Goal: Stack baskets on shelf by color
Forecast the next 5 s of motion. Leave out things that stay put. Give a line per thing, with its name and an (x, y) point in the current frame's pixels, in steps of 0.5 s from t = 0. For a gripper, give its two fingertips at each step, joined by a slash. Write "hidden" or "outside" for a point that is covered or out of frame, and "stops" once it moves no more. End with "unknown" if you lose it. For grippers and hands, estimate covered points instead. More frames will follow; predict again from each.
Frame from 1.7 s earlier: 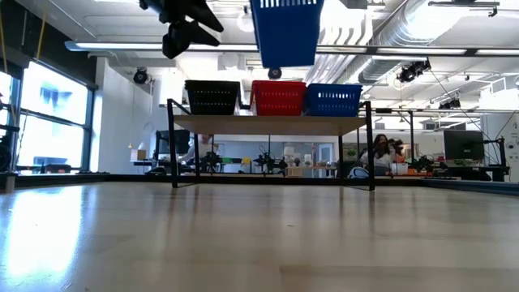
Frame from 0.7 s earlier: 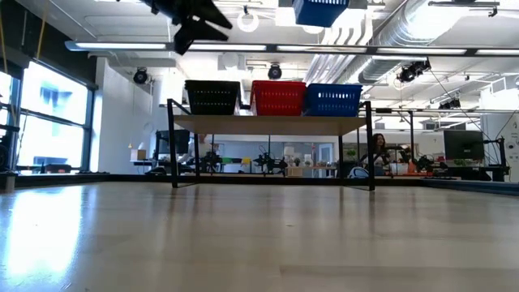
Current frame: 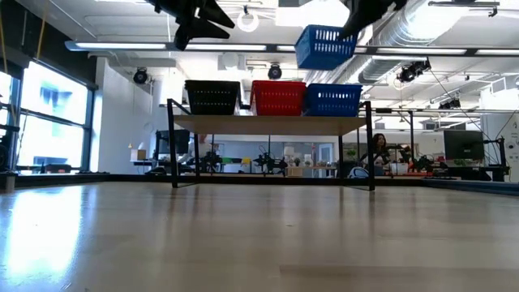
blue plastic basket: (326, 48) (328, 64) (330, 80) (332, 92) (332, 92) (333, 98) stops
robot's left gripper: (229, 29)/(234, 21) (230, 29)/(234, 21) (229, 30)/(234, 21) (229, 30)/(233, 21) (229, 30)/(233, 21) (229, 30)/(233, 22) (229, 30)/(233, 21) (229, 30)/(233, 22) (229, 31)/(233, 22) (227, 34)/(231, 26) (218, 32)/(222, 24)
robot's right gripper: (339, 37)/(339, 37) (340, 70)/(340, 70) (339, 82)/(339, 82) (339, 86)/(339, 86) (339, 86)/(339, 86) (339, 78)/(336, 78) (318, 56)/(317, 58) (299, 67)/(299, 69) (292, 81)/(293, 82) (283, 82)/(285, 83) (279, 64)/(282, 67)

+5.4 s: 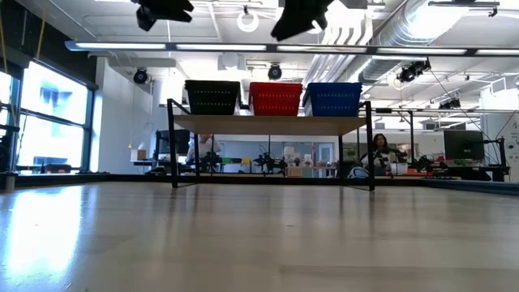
robot's left gripper: (192, 15)/(194, 6) (169, 11)/outside (151, 32)/(146, 20) (149, 77)/(144, 67) (149, 96)/(148, 88) stops
robot's right gripper: (273, 38)/(277, 41) outside outside outside outside (413, 41)/(409, 50) (417, 78)/(412, 87) (414, 96)/(411, 105) stops

